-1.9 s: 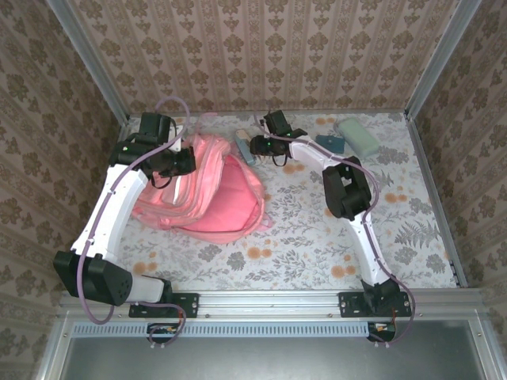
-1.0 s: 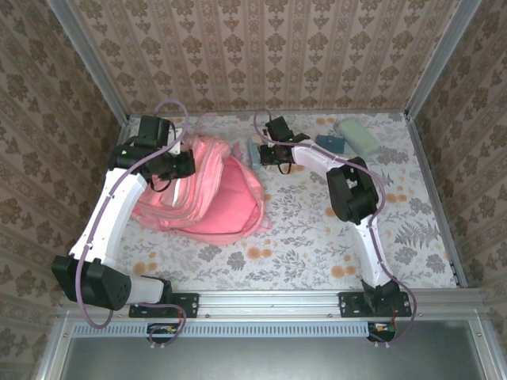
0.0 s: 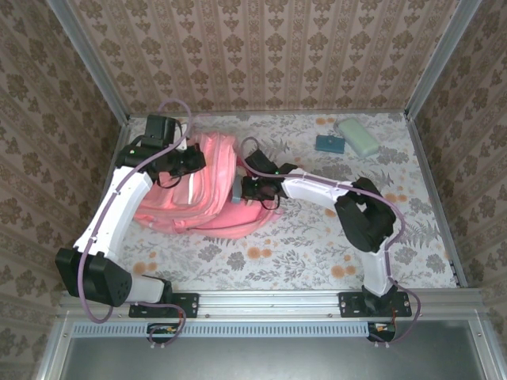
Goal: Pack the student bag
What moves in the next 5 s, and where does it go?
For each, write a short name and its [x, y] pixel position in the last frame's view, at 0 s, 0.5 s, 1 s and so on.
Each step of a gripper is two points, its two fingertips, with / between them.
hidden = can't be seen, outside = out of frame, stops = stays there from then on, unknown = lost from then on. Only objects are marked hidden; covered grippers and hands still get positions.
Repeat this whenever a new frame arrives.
mint green pencil case: [358, 137] [358, 137] [358, 137] [358, 137] [358, 137] [357, 137] [355, 138] [352, 142] [350, 142] [332, 141] [272, 168]
robot's right gripper: [247, 193]/[250, 193] [237, 187]/[250, 189] [277, 160]/[304, 164] [335, 139]/[360, 151] [349, 117]/[370, 131] [352, 121]/[373, 133] [344, 133]/[366, 143] [339, 141]/[363, 148] [344, 144]/[362, 150] [321, 141]/[340, 148] [259, 169]/[278, 172]

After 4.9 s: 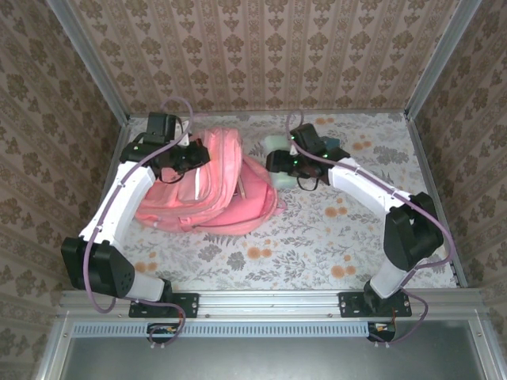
mint green pencil case: [280, 162] [240, 190] [224, 196] [225, 201] [231, 199] stops
dark teal wallet: [326, 145] [326, 145] [326, 145] [326, 145] [326, 145] [326, 145] [325, 148] [320, 159] [313, 174] stops
robot's right gripper: [270, 164]/[290, 167] [228, 189]/[246, 191] [206, 187]/[230, 191] [217, 183]/[242, 186] [271, 162]/[297, 167] [305, 139]/[329, 148] [312, 131]/[333, 141] [299, 164]/[322, 174] [302, 171]/[328, 174] [301, 183]/[326, 181] [304, 179]/[321, 178]

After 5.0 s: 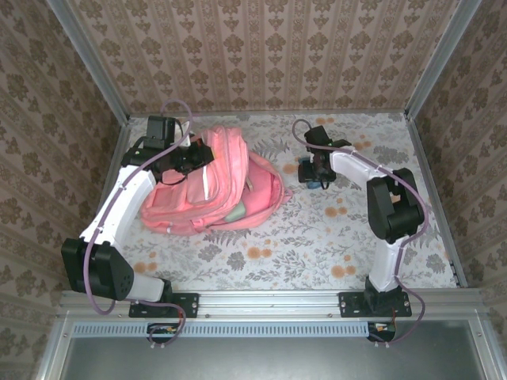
dark teal wallet: [310, 173] [273, 178] [262, 193] [261, 192] [261, 192] hidden hidden hidden hidden hidden hidden
robot's left gripper: [213, 157]/[213, 157] [213, 157]/[214, 157] [214, 158]/[214, 157] [214, 158]/[214, 158] [215, 159]/[215, 159] [231, 167]/[238, 163] [199, 175]/[212, 168] [184, 233]/[195, 223] [183, 247]/[191, 234] [185, 230]/[185, 230] [208, 219]/[208, 218]
robot's right gripper: [304, 178]/[320, 178] [266, 185]/[282, 184] [250, 190]/[277, 189] [274, 173]/[292, 174] [277, 184]/[279, 184] [284, 175]/[303, 177] [272, 195]/[292, 196] [251, 220]/[271, 217] [249, 222]/[269, 218] [248, 224]/[268, 219] [252, 217]/[271, 212]

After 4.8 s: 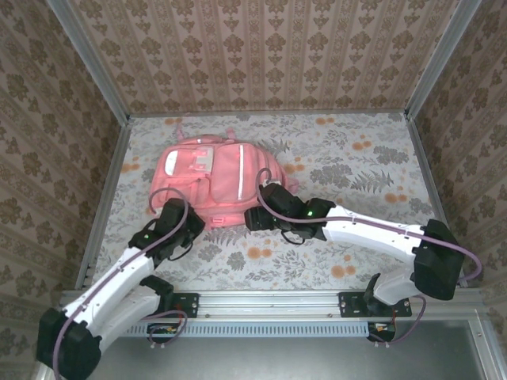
pink backpack: [217, 181] [222, 177] [226, 174] [225, 175] [221, 176] [212, 177] [203, 180] [199, 182] [199, 182] [198, 182] [190, 186]
robot's left gripper: [200, 222]/[200, 222] [219, 214]/[219, 214] [219, 213]/[219, 212] [218, 213]/[218, 213] [208, 211]/[208, 211] [183, 213]/[183, 213] [161, 210]/[161, 210] [175, 221]/[185, 210] [208, 238]/[218, 225] [211, 226]/[211, 226] [186, 230]/[186, 230]
robot's right gripper: [250, 217]/[271, 213] [248, 230]/[262, 226] [237, 227]/[247, 223] [240, 218]/[241, 218] [257, 215]/[257, 214] [273, 210]/[273, 210] [251, 220]/[252, 219] [241, 229]/[241, 229] [241, 229]/[241, 229] [241, 230]/[241, 229] [258, 211]/[258, 210]

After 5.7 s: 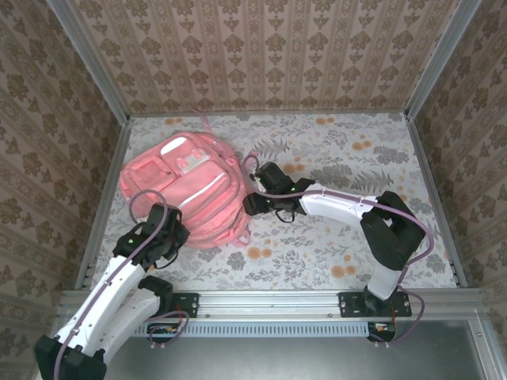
pink backpack: [189, 188] [188, 188] [200, 186] [215, 183] [216, 182] [216, 181] stops
robot's left gripper: [181, 235]/[181, 235] [180, 234]/[180, 234] [180, 233]/[180, 233] [174, 219]/[182, 211] [196, 230]/[206, 220] [208, 226]/[213, 220] [205, 223]/[205, 223] [205, 223]/[205, 223] [208, 220]/[208, 219] stops
robot's right gripper: [248, 205]/[262, 200] [237, 194]/[247, 194] [242, 184]/[242, 184] [250, 191]/[250, 191] [250, 191]/[251, 191] [253, 189]/[253, 189] [254, 173]/[265, 172] [248, 212]/[258, 209] [234, 233]/[243, 228] [232, 226]/[239, 223] [244, 217]/[245, 217]

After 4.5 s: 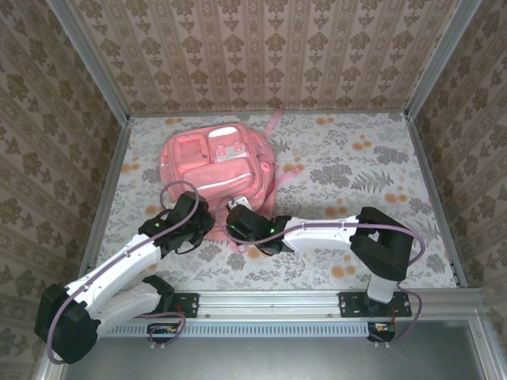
robot's left gripper: [210, 221]/[210, 221] [208, 219]/[208, 219] [200, 214]/[200, 214] [200, 220]/[200, 220] [193, 222]/[193, 221] [183, 228]/[188, 222] [207, 239]/[217, 229] [211, 228]/[217, 222] [212, 224]/[212, 224] stops
robot's right gripper: [232, 226]/[239, 223] [244, 217]/[244, 217] [251, 206]/[251, 206] [236, 208]/[236, 208] [248, 211]/[248, 211] [256, 211]/[258, 210] [250, 215]/[254, 214] [243, 220]/[252, 217] [231, 223]/[242, 219] [227, 219]/[241, 214] [227, 220]/[241, 214]

